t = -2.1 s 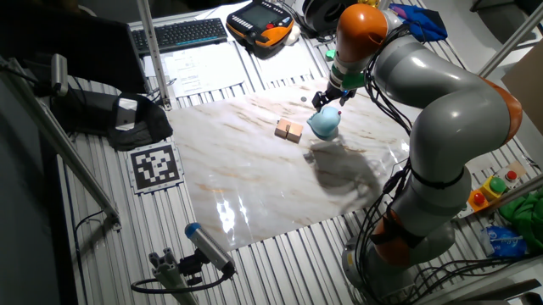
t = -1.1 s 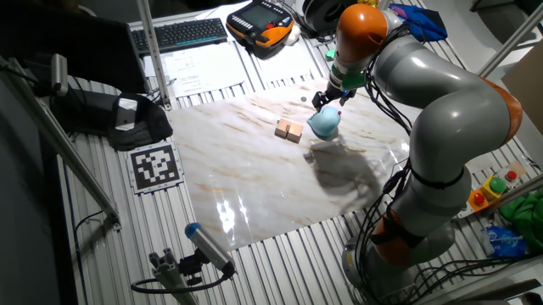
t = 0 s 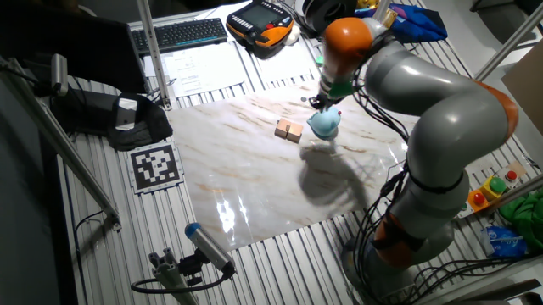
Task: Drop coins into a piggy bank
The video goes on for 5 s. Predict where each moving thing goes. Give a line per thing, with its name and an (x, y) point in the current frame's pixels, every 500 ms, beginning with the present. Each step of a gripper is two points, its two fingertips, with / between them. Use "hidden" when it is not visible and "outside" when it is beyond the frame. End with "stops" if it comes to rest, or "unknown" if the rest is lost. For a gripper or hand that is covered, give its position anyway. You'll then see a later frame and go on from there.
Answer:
gripper: (320, 111)/(326, 109) (308, 117)/(308, 117) (313, 110)/(313, 110) (309, 117)/(309, 117) (301, 120)/(301, 120) (299, 123)/(299, 123) (297, 125)/(297, 125) stops

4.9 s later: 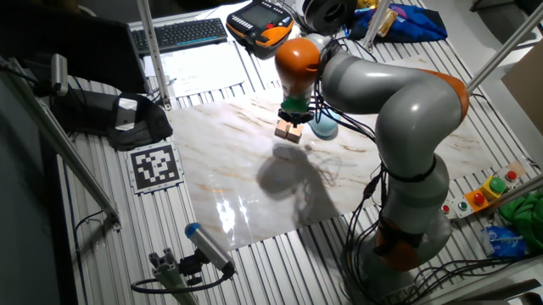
gripper: (295, 126)/(295, 126) (291, 126)/(291, 126) (285, 126)/(285, 126) (285, 125)/(285, 125) (283, 126)/(283, 126) (283, 127)/(283, 127) (281, 127)/(284, 127) (281, 126)/(286, 127) stops

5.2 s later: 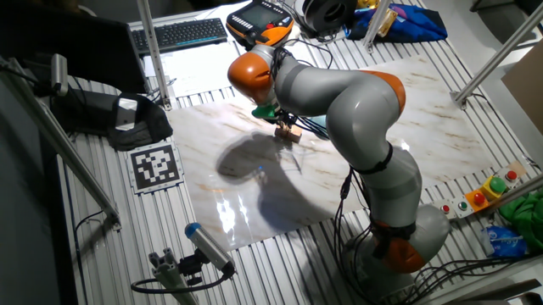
gripper: (282, 126)/(289, 126) (283, 126)/(289, 126) (283, 126)/(290, 126) (283, 126)/(290, 127) (284, 126)/(290, 127) (286, 127)/(289, 127) (288, 127)/(288, 127) (288, 126)/(288, 126) (286, 125)/(286, 125) (281, 124)/(281, 124) (278, 123)/(278, 123)

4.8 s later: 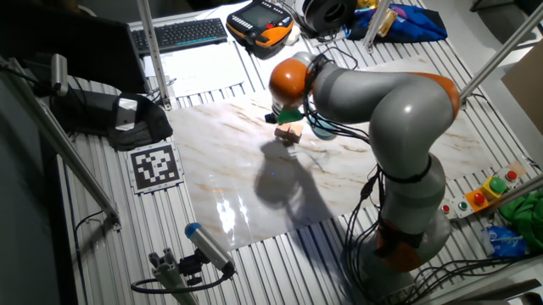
gripper: (279, 123)/(279, 123) (277, 123)/(277, 123) (276, 123)/(276, 123) (276, 123)/(276, 123) (276, 123)/(276, 123) (276, 124)/(276, 124) (272, 117)/(272, 117) stops

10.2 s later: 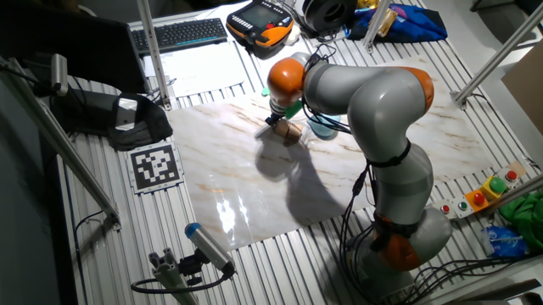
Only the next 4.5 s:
gripper: (273, 122)/(278, 117) (275, 120)/(276, 119) (275, 115)/(275, 115) (276, 107)/(276, 107) (280, 105)/(281, 105) (285, 106)/(285, 106) (288, 106)/(288, 106) (290, 107)/(291, 107) stops

